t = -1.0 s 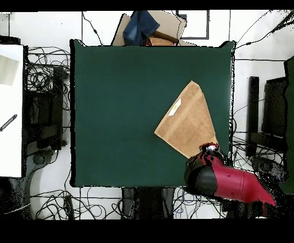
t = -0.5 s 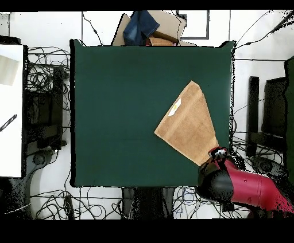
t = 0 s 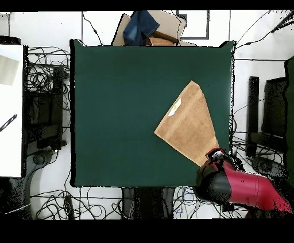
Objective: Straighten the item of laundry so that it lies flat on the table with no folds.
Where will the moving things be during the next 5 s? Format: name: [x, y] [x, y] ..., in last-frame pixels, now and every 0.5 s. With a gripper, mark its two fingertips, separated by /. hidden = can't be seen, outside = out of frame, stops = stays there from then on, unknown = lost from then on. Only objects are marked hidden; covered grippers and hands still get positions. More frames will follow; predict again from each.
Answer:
red robot arm's black gripper: [210, 156]/[213, 154] [209, 152]/[212, 150] [215, 146]/[217, 144] [212, 139]/[214, 138] [192, 132]/[194, 131] [179, 126]/[181, 125] [169, 120]/[171, 120] [169, 124]/[171, 124] [180, 135]/[182, 135] [174, 158]/[175, 157] [150, 170]/[152, 170]

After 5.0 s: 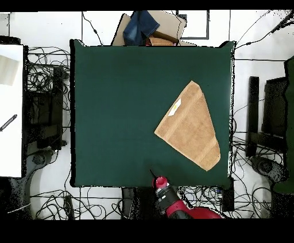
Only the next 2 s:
red robot arm's black gripper: [150, 170]/[152, 170] [159, 168]/[160, 168] [163, 162]/[164, 162] [165, 152]/[167, 152] [166, 152]/[169, 152]

